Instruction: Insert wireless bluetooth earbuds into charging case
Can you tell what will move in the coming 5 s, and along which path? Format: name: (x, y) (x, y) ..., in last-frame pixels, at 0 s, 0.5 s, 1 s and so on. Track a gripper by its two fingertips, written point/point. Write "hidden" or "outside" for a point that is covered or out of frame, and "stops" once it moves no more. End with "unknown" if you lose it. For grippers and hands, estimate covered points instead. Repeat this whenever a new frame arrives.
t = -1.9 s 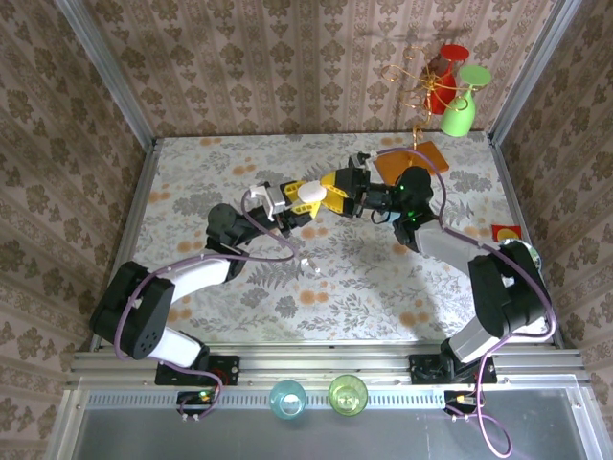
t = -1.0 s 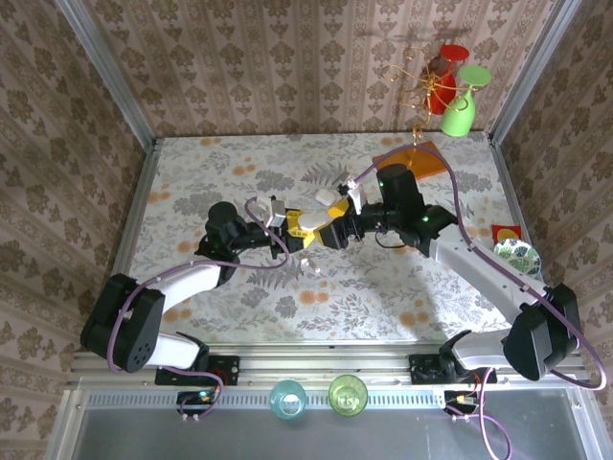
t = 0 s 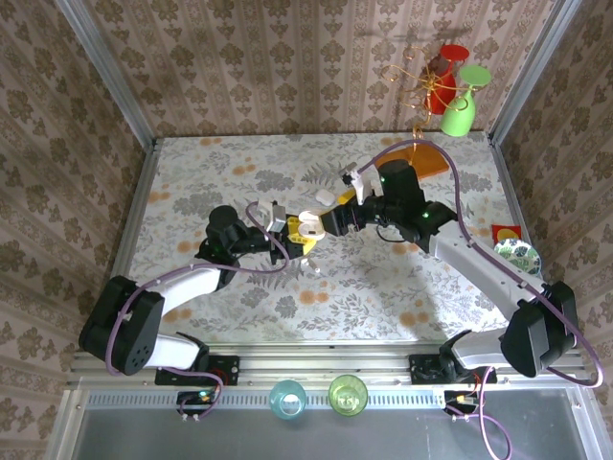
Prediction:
white oval charging case: (310, 226) (298, 217) (294, 213) (293, 214) (296, 218) (299, 223) (299, 222) (299, 218) (296, 215) (294, 212) (291, 209)
left gripper: (307, 218)/(317, 241) (295, 211)/(306, 230) (289, 207)/(301, 226) (289, 208)/(300, 227) (291, 212)/(302, 232) (294, 217)/(305, 238) (294, 214)/(306, 237) (292, 209)/(306, 235) (291, 207)/(304, 231) (289, 206)/(301, 226) (287, 204)/(299, 222)
right gripper: (337, 199)/(320, 217) (350, 196)/(332, 212) (345, 211)/(327, 223) (334, 222)/(320, 231) (321, 217)/(316, 226) (307, 213)/(311, 221) (305, 210)/(310, 218) (306, 207)/(310, 216) (317, 206)/(315, 217) (328, 205)/(320, 219) (339, 204)/(325, 220)

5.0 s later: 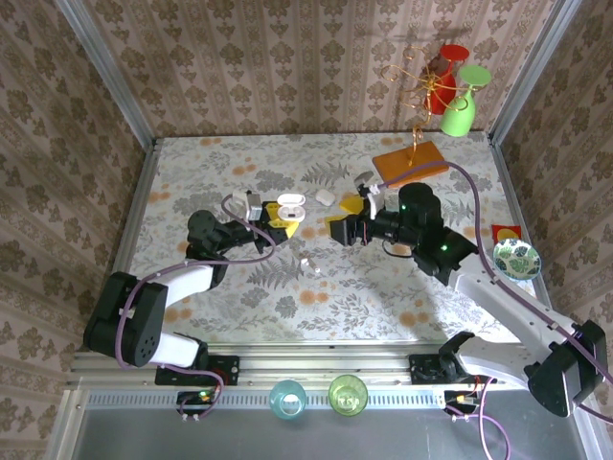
white wireless earbud: (305, 262) (305, 262) (305, 262) (305, 264) (305, 268) (305, 270) (306, 271) (306, 272) (319, 252) hidden hidden
right gripper: (339, 204)/(325, 220) (324, 229)/(314, 240) (308, 244)/(301, 252) (306, 255)/(296, 261) (310, 262)/(300, 266) (311, 264)/(301, 268) (311, 267)/(302, 270) (311, 268)/(303, 271) (323, 248)/(317, 250) (344, 233)/(339, 236) (336, 221)/(333, 225)

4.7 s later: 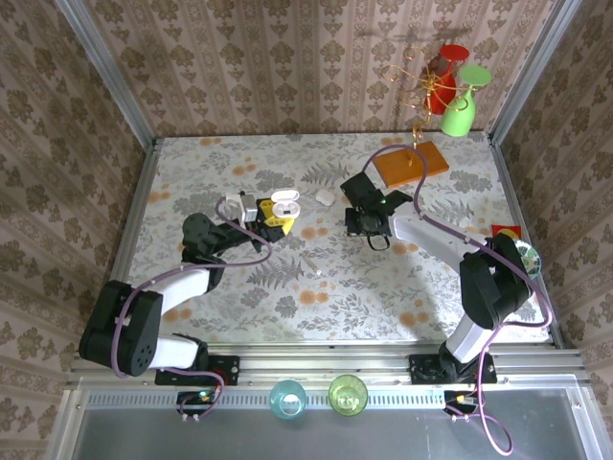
right gripper: (352, 230)/(349, 234) (325, 215)/(323, 219) (302, 202)/(300, 207) (293, 203)/(291, 208) (287, 203)/(285, 208) (295, 209)/(292, 215) (310, 230)/(306, 238) (324, 259)/(320, 266) (315, 264)/(311, 272) (312, 269)/(307, 277) (315, 264)/(306, 270)

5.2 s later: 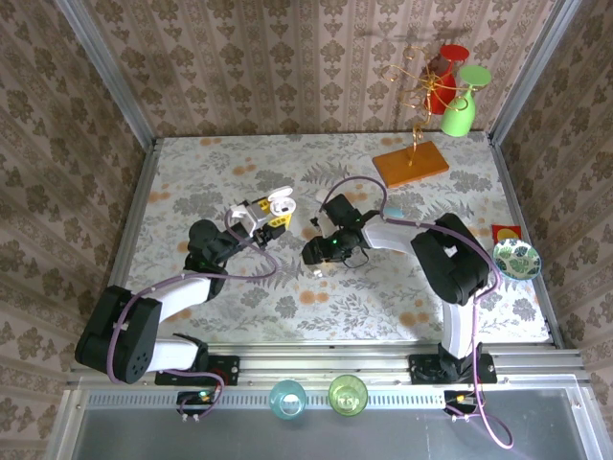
white oval charging case: (282, 202) (283, 202) (283, 203) (283, 204) (284, 203) (284, 203) (285, 204) (287, 206) (291, 211) (293, 214) (295, 215)
white wireless earbud: (277, 208) (278, 208) (278, 209) (279, 209) (279, 208) (279, 208) (280, 209) (282, 211) (286, 215) (288, 218) (290, 218)
white wireless earbud: (318, 274) (318, 274) (317, 279) (317, 283) (318, 288) (321, 287) (323, 287) hidden hidden hidden hidden
left gripper: (276, 197)/(291, 214) (277, 197)/(292, 214) (277, 198)/(292, 215) (278, 198)/(293, 215) (278, 198)/(293, 215) (278, 197)/(294, 215) (279, 198)/(295, 215) (281, 201)/(297, 217) (286, 205)/(300, 222) (288, 207)/(303, 224) (290, 208)/(304, 225)
right gripper: (318, 261)/(307, 265) (320, 267)/(309, 272) (322, 273)/(312, 277) (322, 277)/(313, 281) (322, 283)/(315, 285) (325, 283)/(319, 284) (332, 276)/(326, 278) (340, 259)/(334, 261) (328, 234)/(323, 236) (317, 218)/(313, 221) (309, 217)/(305, 219)

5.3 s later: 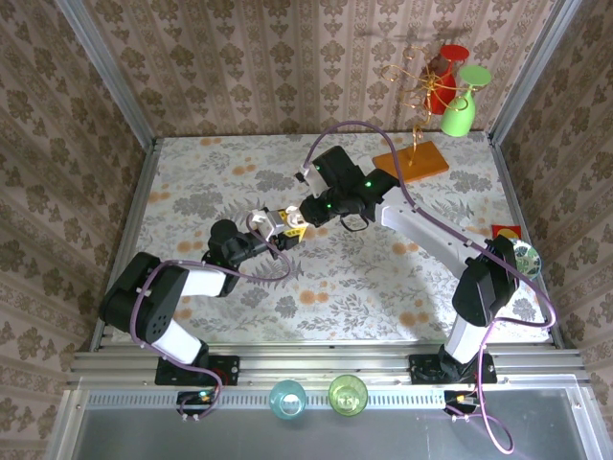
white oval charging case: (298, 217) (298, 217) (299, 217) (298, 216) (297, 216) (304, 213) (312, 210) (320, 206) (329, 216) (338, 229) (341, 235)
left gripper: (292, 209)/(306, 227) (293, 209)/(307, 228) (293, 209)/(307, 228) (292, 208)/(307, 227) (291, 207)/(306, 226) (293, 207)/(308, 229) (295, 208)/(311, 233) (297, 208)/(314, 237) (293, 212)/(310, 238) (288, 217)/(305, 238) (270, 220)/(283, 239)
right gripper: (307, 217)/(304, 219) (306, 219)/(301, 223) (304, 222)/(299, 226) (304, 203)/(300, 209) (303, 207)/(300, 213) (307, 207)/(307, 214) (313, 205)/(315, 212) (319, 203)/(324, 211) (333, 207)/(335, 217) (350, 214)/(347, 225) (369, 215)/(365, 228)

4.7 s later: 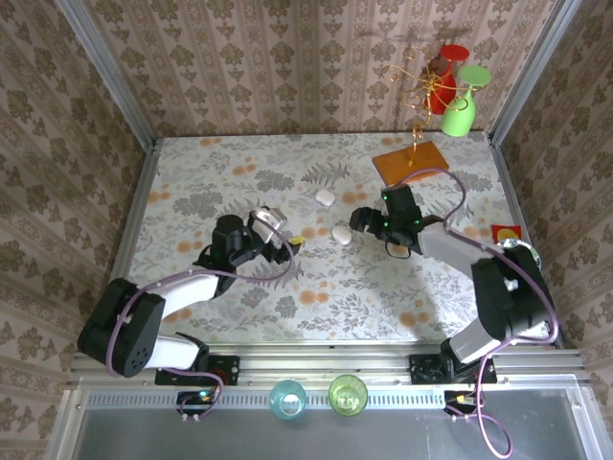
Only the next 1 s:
left gripper: (285, 219)/(303, 239) (260, 220)/(270, 239) (234, 220)/(236, 239)
right gripper: (356, 217)/(351, 228) (377, 214)/(373, 228) (398, 212)/(395, 228)

